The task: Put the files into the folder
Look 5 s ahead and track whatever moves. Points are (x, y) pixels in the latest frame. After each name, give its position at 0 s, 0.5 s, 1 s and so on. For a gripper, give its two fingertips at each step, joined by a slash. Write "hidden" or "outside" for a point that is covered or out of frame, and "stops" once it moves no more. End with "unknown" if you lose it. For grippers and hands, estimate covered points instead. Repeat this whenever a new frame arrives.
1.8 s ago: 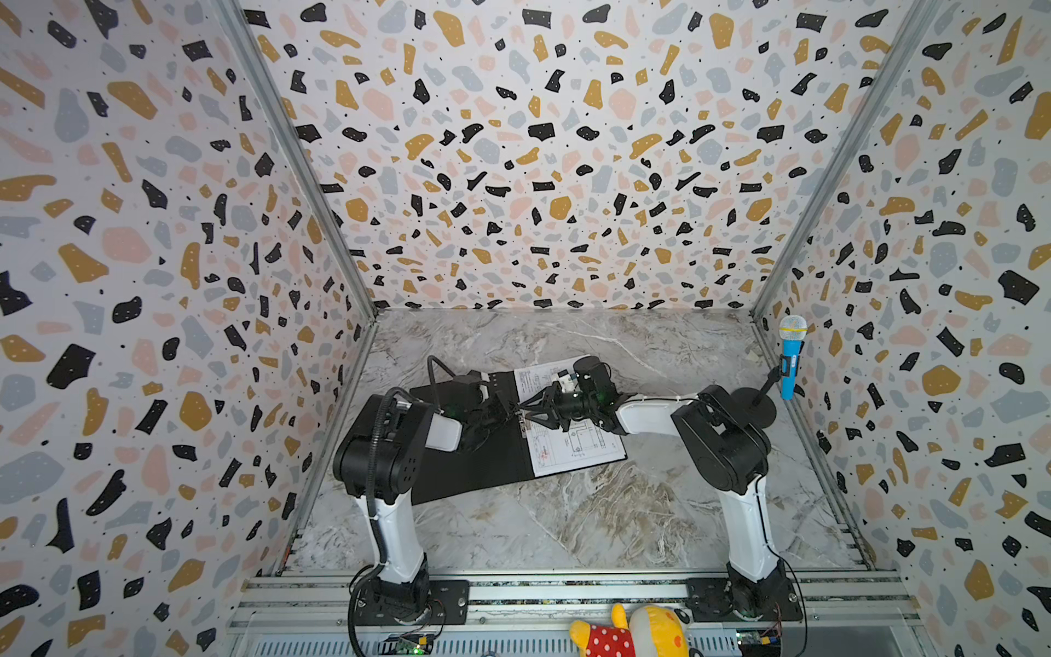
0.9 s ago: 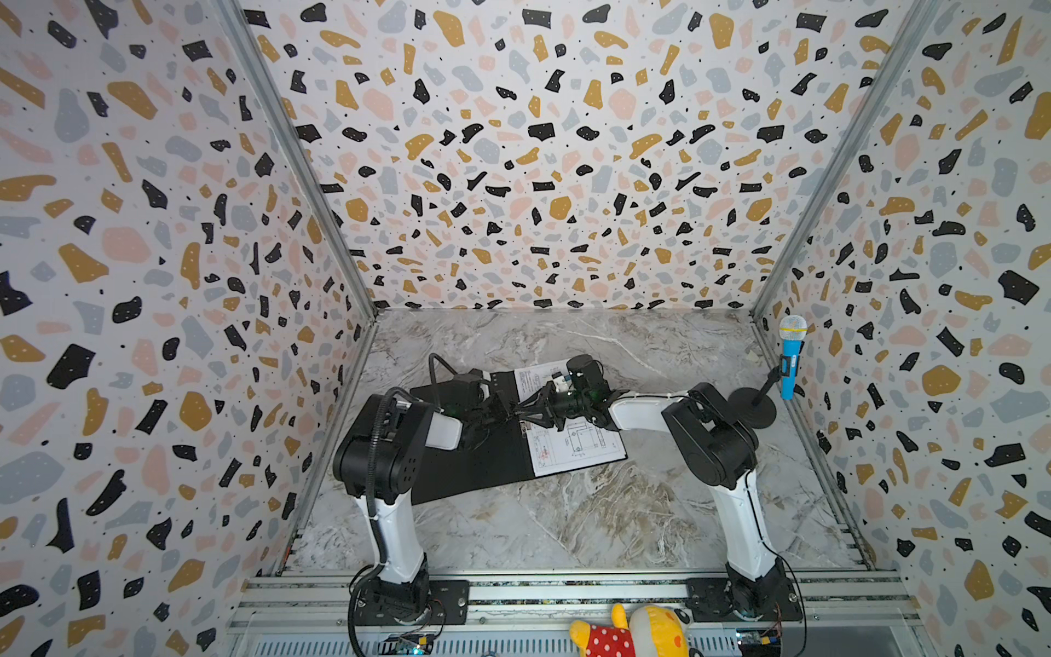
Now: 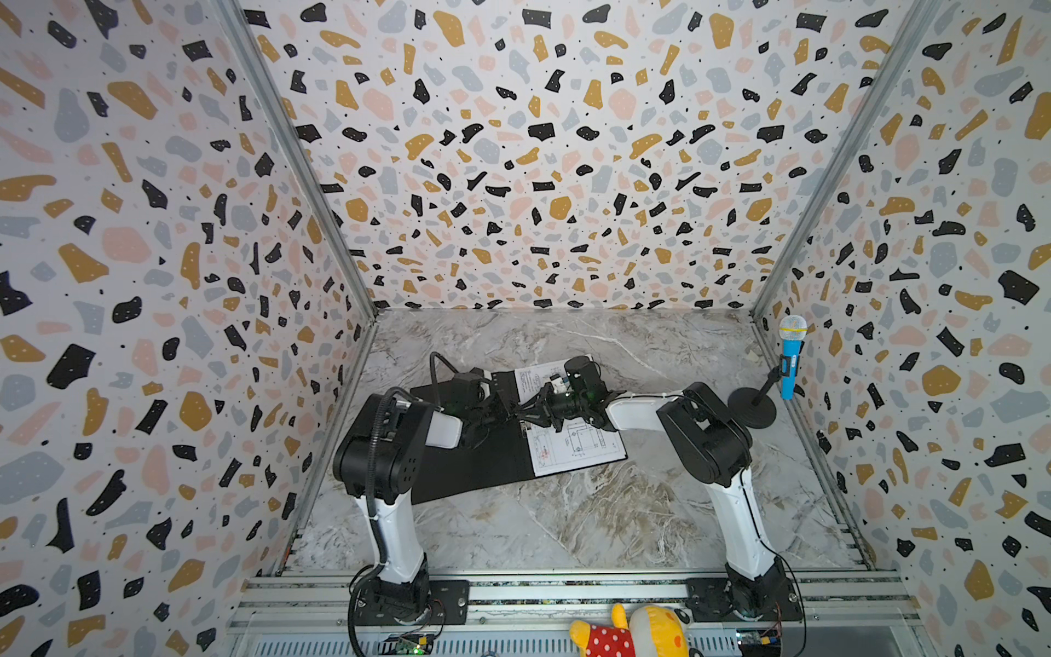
robot's right gripper: (515, 412)/(517, 416) (517, 419)/(517, 421) (521, 424)/(521, 425) (525, 428)/(525, 428) (527, 429)/(528, 430) (528, 431)/(528, 431) (527, 430)/(527, 431) (526, 427)/(529, 428) (521, 425)/(531, 429) (523, 422)/(537, 430) (551, 398)/(563, 405)

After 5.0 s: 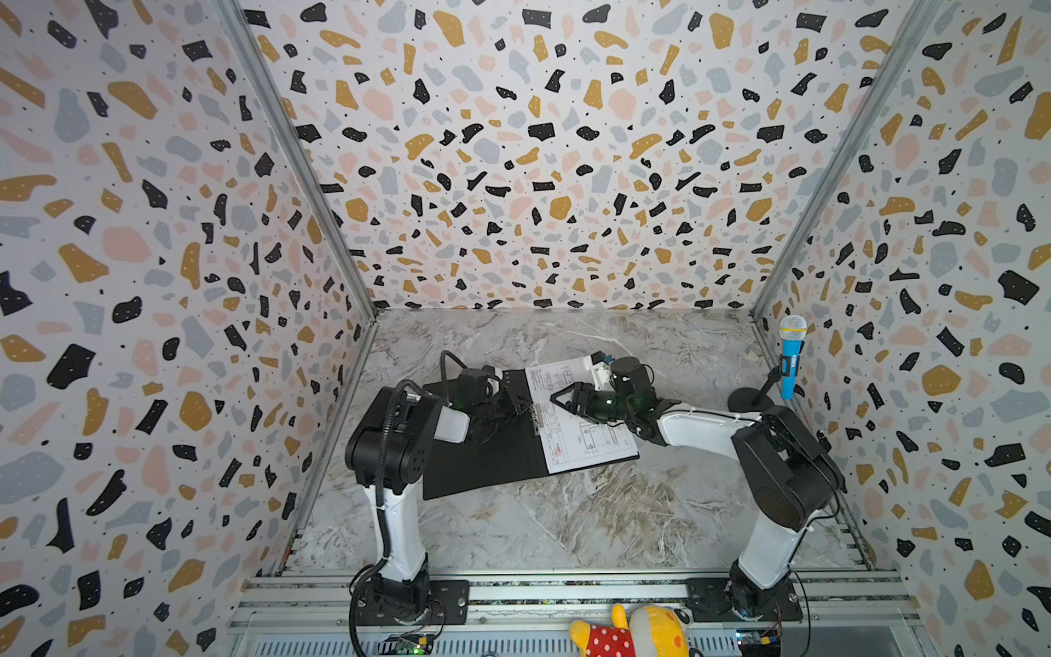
orange folder with black interior: (521, 424) (537, 424) stops
robot's left gripper: (528, 403)/(531, 401) (544, 402)/(549, 398) (505, 396)/(529, 381) (435, 420)/(467, 402) (428, 440)/(462, 423) (440, 436)/(472, 419) (450, 433)/(478, 414) (470, 414)/(492, 396) (436, 420)/(466, 400) (418, 450)/(451, 429) (436, 450)/(470, 433)
robot's right gripper: (551, 398)/(564, 405) (622, 405)/(640, 415) (627, 408)/(646, 416) (630, 406)/(646, 414) (631, 406)/(647, 414) (624, 409)/(640, 417) stops

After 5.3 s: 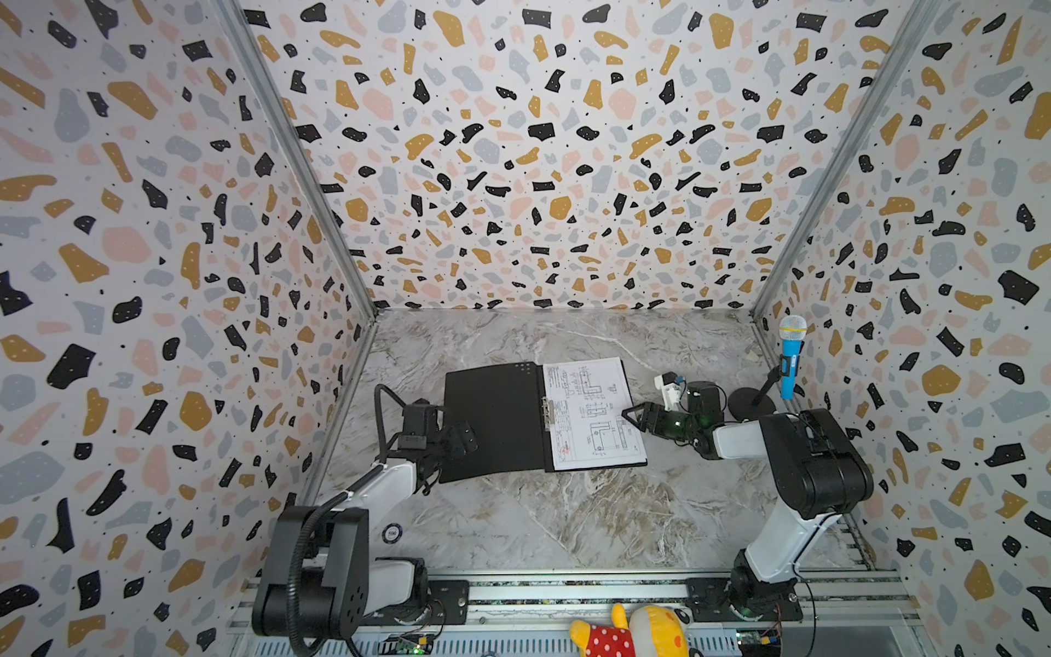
orange folder with black interior: (537, 419) (525, 420) (531, 418) (536, 415) (550, 410) (558, 409) (559, 412) (562, 409) (569, 394) (556, 386) (540, 391)
white printed sheets: (593, 414) (581, 417) (586, 416) (591, 414) (603, 409) (612, 408) (613, 409) (613, 408) (616, 399) (605, 396) (593, 402)
robot's left gripper: (443, 450)/(476, 431) (465, 421)/(490, 403) (417, 441)/(449, 418) (420, 444)/(455, 426) (458, 425)/(492, 413) (461, 432)/(493, 418) (454, 442)/(488, 429) (464, 441)/(497, 429) (480, 436)/(505, 418) (502, 416)/(521, 400) (495, 440)/(515, 421)
robot's right gripper: (622, 415)/(636, 421) (618, 420)/(631, 425) (619, 419)/(634, 425) (625, 420)/(638, 426) (637, 416)/(651, 423) (644, 414)/(659, 422) (644, 416)/(660, 424) (645, 418)/(658, 425) (644, 418)/(658, 424) (637, 420)/(650, 426) (634, 412)/(652, 419)

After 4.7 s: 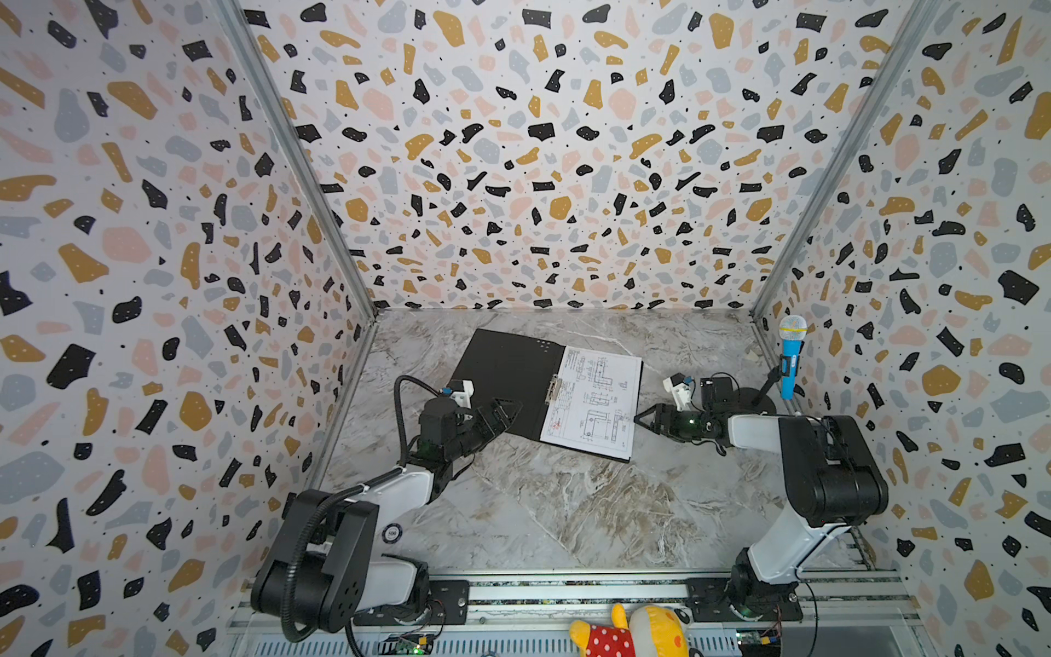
orange folder with black interior: (540, 391) (540, 391) (540, 391) (540, 391) (541, 390) (544, 384) (549, 375) (562, 367) (584, 377) (596, 388) (588, 397)
robot's left gripper: (500, 420)/(520, 404) (500, 461)/(518, 438) (502, 452)/(513, 426) (501, 441)/(509, 416) (506, 430)/(509, 406) (511, 414)/(517, 402) (524, 408)/(528, 405) (540, 403)/(540, 403) (558, 421)/(559, 421) (562, 430)/(582, 440) (530, 404)/(575, 411)
robot's right gripper: (637, 419)/(652, 425) (626, 405)/(645, 412) (626, 402)/(644, 408) (626, 404)/(644, 408) (626, 404)/(644, 408) (625, 405)/(643, 408) (625, 407)/(642, 408) (625, 407)/(642, 408) (626, 406)/(644, 408) (635, 405)/(653, 407) (662, 407)/(686, 412)

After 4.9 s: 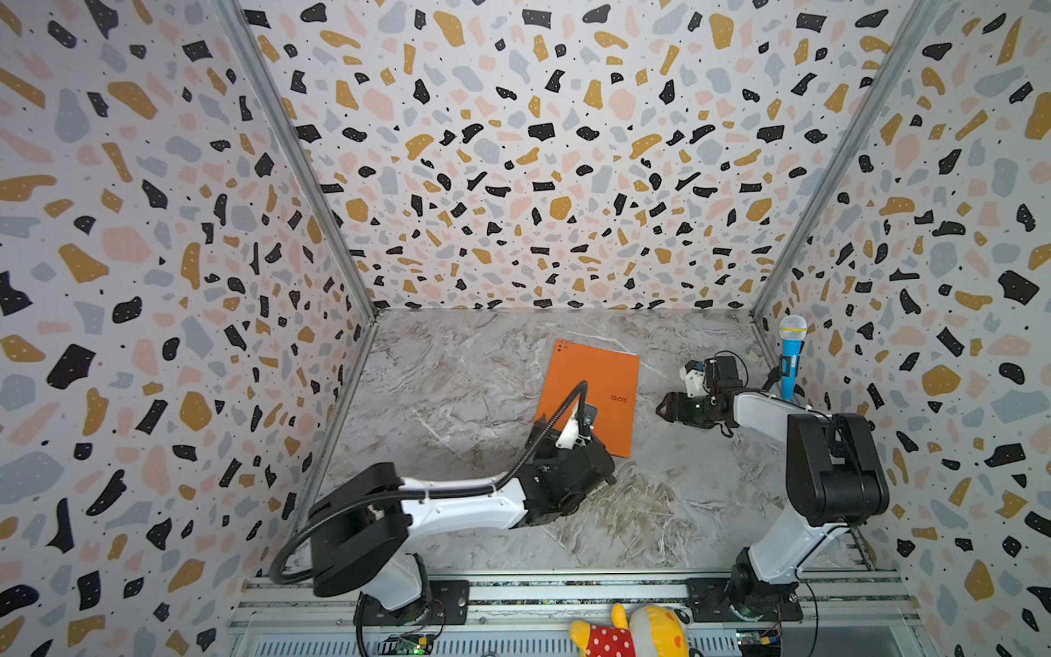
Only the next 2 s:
robot's left gripper: (547, 417)/(589, 430) (440, 411)/(484, 400) (386, 421)/(429, 399) (378, 424)/(420, 407) (387, 420)/(429, 406)
robot's right gripper: (656, 408)/(678, 413) (683, 404)/(715, 405) (694, 412)/(729, 413) (689, 404)/(730, 405) (689, 404)/(729, 405)

